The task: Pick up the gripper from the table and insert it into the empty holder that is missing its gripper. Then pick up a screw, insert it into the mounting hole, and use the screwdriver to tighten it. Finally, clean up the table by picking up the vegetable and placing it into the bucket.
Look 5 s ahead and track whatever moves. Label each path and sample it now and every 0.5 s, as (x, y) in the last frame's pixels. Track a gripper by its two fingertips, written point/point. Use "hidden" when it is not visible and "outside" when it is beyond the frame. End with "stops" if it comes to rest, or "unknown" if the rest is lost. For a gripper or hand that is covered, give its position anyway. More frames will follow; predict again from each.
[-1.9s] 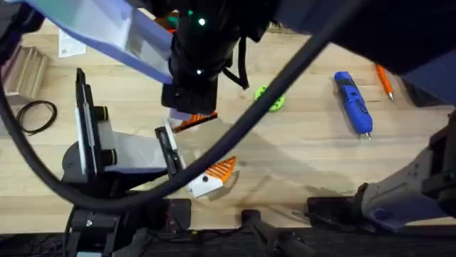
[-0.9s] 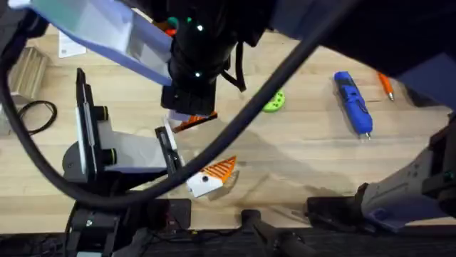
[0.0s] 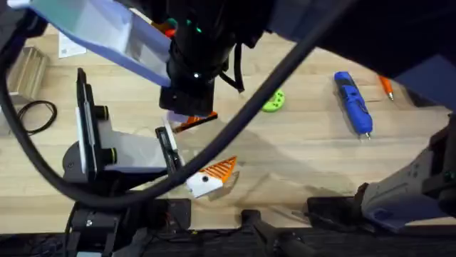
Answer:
robot's left gripper: (219, 118)/(237, 157) (219, 117)/(237, 157) (219, 117)/(237, 157) (219, 117)/(237, 157) (219, 117)/(237, 157) (219, 117)/(237, 157) (219, 117)/(237, 157) (219, 117)/(237, 157) (219, 117)/(237, 157) (219, 117)/(237, 157) (227, 134)/(228, 138)
robot's right gripper: (177, 108)/(177, 108) (180, 107)/(180, 107) (182, 107)/(182, 107) (182, 110)/(182, 110) (181, 110)/(181, 110) (179, 133)/(186, 90) (190, 95)/(209, 51) (205, 77)/(234, 42) (256, 73)/(292, 49) (255, 78)/(290, 55) (263, 74)/(300, 56)

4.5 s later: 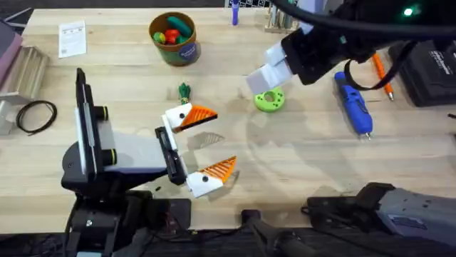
blue electric screwdriver: (353, 104) (353, 104) (353, 104) (353, 104) (353, 104) (353, 104) (352, 104) (349, 94) (340, 54) (321, 8) (274, 10)
small black screw: (182, 115) (184, 122) (187, 129) (190, 136) stops
robot's left gripper: (219, 117)/(237, 157) (227, 134)/(228, 138) stops
robot's right gripper: (255, 78)/(290, 55) (263, 74)/(300, 56) (311, 62)/(351, 56) (341, 77)/(377, 77) (335, 86)/(365, 86) (334, 94)/(363, 91) (341, 96)/(351, 95) (343, 97)/(343, 97) (345, 20)/(345, 20) outside outside

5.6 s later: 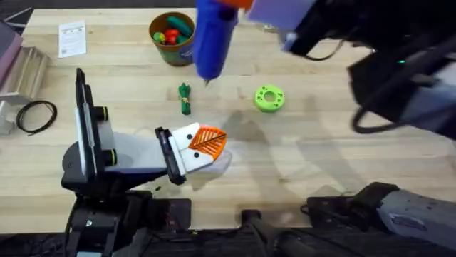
blue electric screwdriver: (215, 26) (195, 45) (179, 59) (171, 65) (166, 71) (165, 73) (189, 66) (230, 54) (270, 42) (298, 51) (318, 74)
robot's right gripper: outside (171, 34)/(171, 34) (157, 62)/(157, 62) (151, 74)/(151, 74) (148, 79)/(148, 79) (148, 81)/(148, 81) (148, 81)/(148, 81) (121, 46)/(121, 46) (220, 12)/(220, 12) (318, 57)/(318, 57) (319, 84)/(319, 84)

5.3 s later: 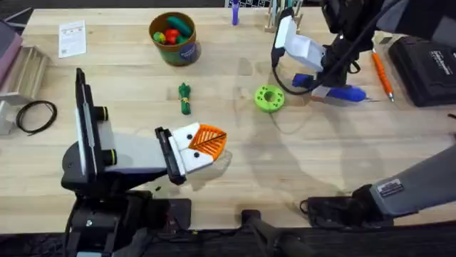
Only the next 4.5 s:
green toy asparagus bundle: (185, 99) (185, 99) (185, 99) (185, 99) (185, 99) (185, 99) (185, 99) (185, 99) (180, 70) (173, 25)
small black screw: (190, 136) (186, 127) (181, 115) hidden hidden hidden hidden hidden hidden hidden
robot's left gripper: (227, 136)/(227, 136) (227, 136)/(227, 136) (218, 116)/(236, 155) (190, 102)/(219, 123) (158, 83)/(195, 89) (156, 91)/(190, 87) (176, 99)/(206, 94) (188, 100)/(188, 100) (186, 77)/(186, 77) (173, 8)/(173, 8)
robot's right gripper: (316, 90)/(317, 84) (315, 99)/(321, 72) (320, 63)/(346, 24) (348, 66)/(400, 53) (335, 102)/(378, 97) stops

